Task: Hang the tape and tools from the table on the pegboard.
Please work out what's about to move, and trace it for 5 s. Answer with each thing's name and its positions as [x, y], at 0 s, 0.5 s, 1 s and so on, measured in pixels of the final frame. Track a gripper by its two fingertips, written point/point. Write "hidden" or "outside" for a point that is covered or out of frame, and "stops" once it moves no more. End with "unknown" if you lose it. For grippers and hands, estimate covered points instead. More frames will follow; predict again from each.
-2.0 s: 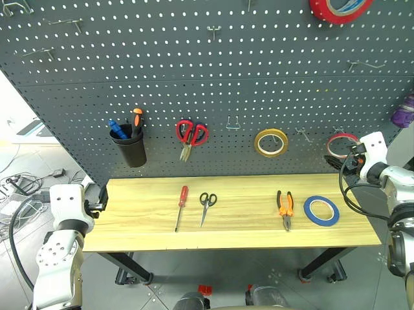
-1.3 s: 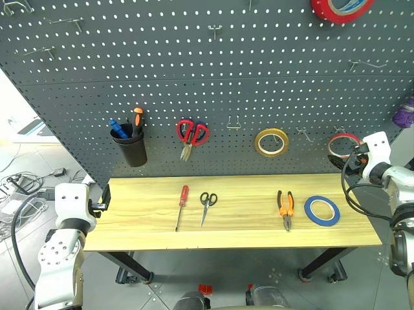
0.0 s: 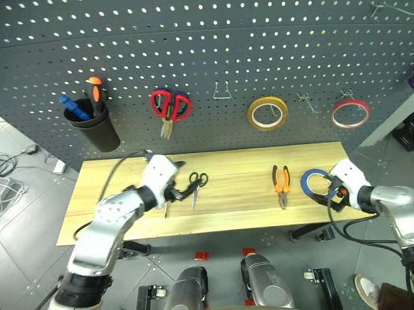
blue tape roll: [318, 184] [305, 170] [305, 165] [310, 152] [306, 106] [285, 100] [276, 98] [270, 96] [264, 97] [272, 100] [296, 102]
orange-handled pliers: [281, 185] [271, 175] [270, 175] [271, 174] [269, 173] [266, 173] [263, 172] [257, 171] [254, 168] [234, 131] [192, 49]
black-handled scissors: [197, 187] [182, 185] [183, 185] [185, 184] [183, 184] [180, 185] [178, 186] [174, 188] [172, 190] [177, 189] [188, 184]
red-handled screwdriver: [168, 191] [155, 189] [154, 188] [156, 187] [154, 188] [152, 190] [149, 191] [145, 194] [143, 196] [147, 195] [159, 189]
left gripper: [201, 180]/[186, 162] [228, 196]/[217, 174] [227, 196]/[216, 172] [219, 179]/[204, 157] [232, 165]/[215, 142] [204, 171]/[188, 150] [195, 177]/[181, 155] [195, 180]/[183, 158] [188, 183]/[174, 163] [176, 177]/[156, 161] [174, 156]/[148, 144]
right gripper: [308, 195]/[323, 176] [290, 189]/[300, 174] [291, 178]/[298, 169] [291, 169]/[298, 163] [285, 125]/[291, 121] [270, 144]/[288, 138] [258, 169]/[276, 165] [252, 176]/[264, 174] [250, 172]/[258, 170] [230, 139]/[239, 137] [189, 65]/[198, 62]

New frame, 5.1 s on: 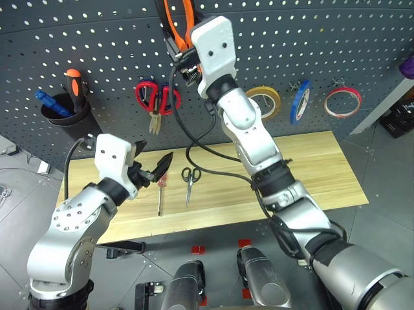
blue tape roll: [300, 102] [304, 103] [303, 104] [310, 103] [308, 102] [304, 102] [301, 102] [300, 101] [299, 100] [298, 100] [294, 99]
orange-handled pliers: [183, 32] [206, 46] [218, 59] [226, 67] [223, 68] [221, 69] [219, 69] [216, 69] [213, 69] [212, 69] [209, 68]
black-handled scissors: [190, 183] [193, 182] [194, 181] [195, 180] [194, 180] [192, 181] [182, 169] [163, 140] [144, 110] [146, 111] [148, 110]
left gripper: [173, 152]/[146, 140] [180, 148]/[154, 136] [181, 150]/[155, 139] [184, 167]/[154, 161] [195, 186]/[168, 183] [197, 187]/[183, 185] [182, 172]/[177, 172] [163, 144]/[157, 143] [144, 116]/[138, 115] [147, 120]/[141, 119] [156, 155]/[136, 154]
right gripper: [180, 50]/[190, 46] [206, 67]/[214, 63] [216, 79]/[224, 76] [215, 123]/[236, 110] [212, 173]/[228, 148] [212, 195]/[222, 166] [216, 188]/[226, 160] [216, 172]/[228, 143] [216, 156]/[230, 126] [209, 148]/[224, 118] [202, 162]/[216, 133]

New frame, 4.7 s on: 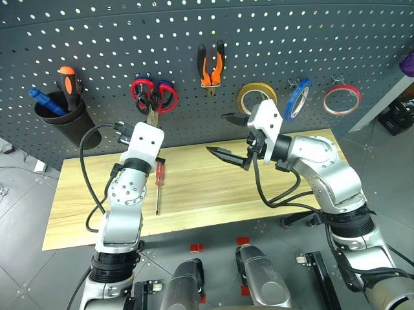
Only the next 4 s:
blue tape roll: [297, 99] [292, 98] [290, 97] [292, 98] [293, 100] [294, 102] [288, 108] [282, 113] [279, 119]
orange-handled pliers: [211, 68] [208, 68] [206, 67] [206, 67] [208, 68] [209, 71] [207, 80] [206, 88] [208, 95]
black-handled scissors: [148, 111] [148, 108] [144, 107] [145, 107] [147, 108] [146, 110] [148, 116] [149, 123] [155, 127]
red-handled screwdriver: [158, 185] [157, 186] [155, 185] [132, 187] [63, 112] [14, 48] [30, 80] [47, 112] [60, 127]
left gripper: [149, 123]/[142, 121] [161, 176]/[131, 176] [164, 179]/[144, 178] [138, 179]/[126, 178] [69, 97]/[60, 98] [24, 31]/[9, 33] [56, 73]/[20, 75] [88, 114]/[31, 117] [110, 156]/[65, 159]
right gripper: [206, 147]/[221, 116] [199, 172]/[212, 143] [193, 178]/[204, 150] [191, 173]/[203, 142] [180, 160]/[193, 126] [169, 145]/[183, 110] [184, 155]/[199, 123] [199, 165]/[214, 136] [207, 167]/[223, 143]

